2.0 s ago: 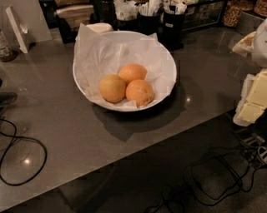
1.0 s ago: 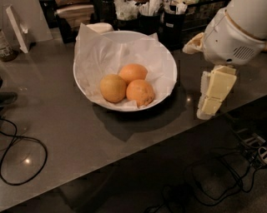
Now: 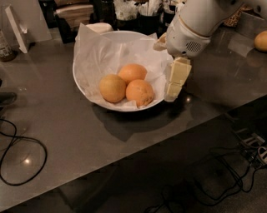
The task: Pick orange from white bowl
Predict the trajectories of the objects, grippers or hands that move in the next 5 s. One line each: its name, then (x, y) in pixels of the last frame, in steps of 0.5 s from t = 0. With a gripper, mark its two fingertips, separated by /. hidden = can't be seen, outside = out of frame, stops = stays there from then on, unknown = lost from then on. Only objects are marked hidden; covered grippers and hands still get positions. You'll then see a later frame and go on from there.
robot gripper: (154, 48)/(169, 100) (152, 54)/(166, 98) (151, 59)/(162, 95) (147, 60)/(160, 94) (141, 54)/(153, 92) (137, 55)/(145, 91) (139, 59)/(144, 93) (142, 64)/(146, 97) (141, 72)/(144, 98) stops

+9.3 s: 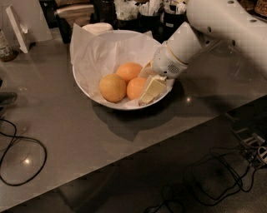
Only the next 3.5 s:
orange: (140, 91) (139, 91) (139, 91) (140, 84) (142, 77) (146, 75) (154, 86) (159, 94)
robot gripper: (139, 77)/(141, 103) (139, 77)/(141, 103) (138, 77)/(141, 103) (140, 67)/(141, 96) (141, 57)/(142, 90) (144, 54)/(148, 91) (149, 63)/(159, 106) (152, 69)/(166, 116)

